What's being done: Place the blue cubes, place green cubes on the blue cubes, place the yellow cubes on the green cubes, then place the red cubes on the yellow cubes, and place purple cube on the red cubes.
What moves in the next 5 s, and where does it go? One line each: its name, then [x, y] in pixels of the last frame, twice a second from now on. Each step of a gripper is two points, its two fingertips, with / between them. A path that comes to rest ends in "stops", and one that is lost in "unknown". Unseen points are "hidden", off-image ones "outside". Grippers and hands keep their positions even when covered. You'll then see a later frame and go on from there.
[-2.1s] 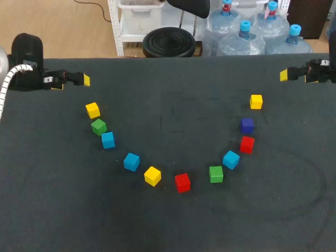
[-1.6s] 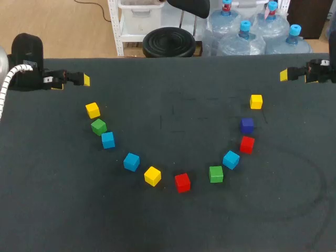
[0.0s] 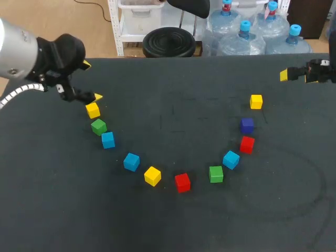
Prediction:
robot's left gripper: [88, 68]/[98, 97] [92, 66]/[92, 98] [117, 65]/[104, 95] [133, 85]/[110, 108] [136, 100]/[113, 121] [132, 122]/[113, 146] [133, 141]/[118, 170] [134, 142]/[119, 172] [138, 141]/[122, 168] [139, 147]/[124, 174] [136, 151]/[125, 170]

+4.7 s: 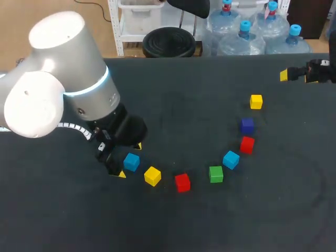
blue cube: [132, 162] [132, 162] [137, 152] [147, 136] [164, 122] [174, 119] [176, 120] stops
robot's left gripper: [138, 149]/[123, 175] [135, 154]/[128, 167] [138, 152]/[133, 161] [149, 125]/[146, 134] [165, 114]/[164, 122] [179, 114]/[179, 122] [178, 116]/[178, 124] stops

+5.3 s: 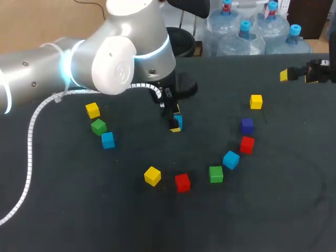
blue cube: [108, 140] [108, 140] [108, 140] [108, 140] [108, 140] [108, 140] [108, 140] [108, 140] [108, 140] [109, 139] [116, 133]
robot's left gripper: [177, 113]/[177, 129] [177, 100]/[175, 123] [158, 102]/[153, 126] [131, 116]/[124, 141] [114, 120]/[113, 145] [105, 131]/[105, 157] [102, 129]/[103, 155] [104, 128]/[104, 152] [104, 131]/[104, 151] [105, 135]/[105, 149] [105, 138]/[105, 146]

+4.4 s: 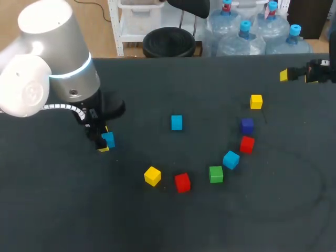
blue cube: [108, 140] [114, 134] [121, 129] [127, 123] [139, 120] [152, 118] [157, 122] [159, 122] [161, 122] stops
robot's left gripper: [105, 135]/[105, 149] [104, 138]/[104, 146] [109, 132]/[108, 140] [124, 118]/[123, 126] [142, 111]/[140, 119] [150, 113]/[149, 120] [155, 118]/[154, 125] [156, 119]/[155, 126] [158, 118]/[158, 125] stops

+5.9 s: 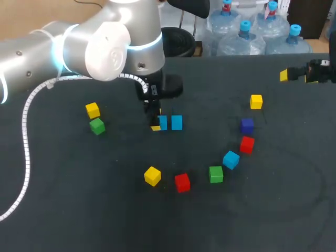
robot's left gripper: [158, 117]/[157, 128] [158, 108]/[156, 128] [148, 97]/[145, 119] [134, 100]/[129, 126] [113, 108]/[115, 136] [109, 110]/[114, 139] [110, 110]/[114, 140] [115, 100]/[117, 129] stops
robot's right gripper: [283, 78]/[307, 80] [283, 78]/[307, 80] [283, 78]/[307, 80] [283, 78]/[307, 80] [283, 78]/[307, 80] [283, 78]/[307, 80] [283, 78]/[307, 80] [283, 78]/[307, 80] [283, 77]/[306, 77] [280, 108]/[299, 92] [282, 115]/[298, 98]

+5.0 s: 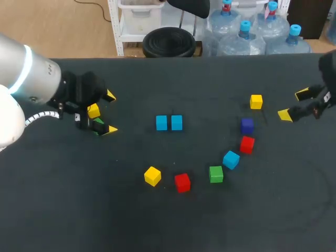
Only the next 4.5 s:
robot's right gripper: [282, 115]/[298, 98] [280, 117]/[294, 97] [253, 125]/[258, 98] [257, 122]/[248, 93] [258, 118]/[240, 96] [261, 117]/[238, 99] [258, 131]/[231, 112] [253, 155]/[223, 138] [244, 161]/[220, 148] [238, 160]/[225, 152]

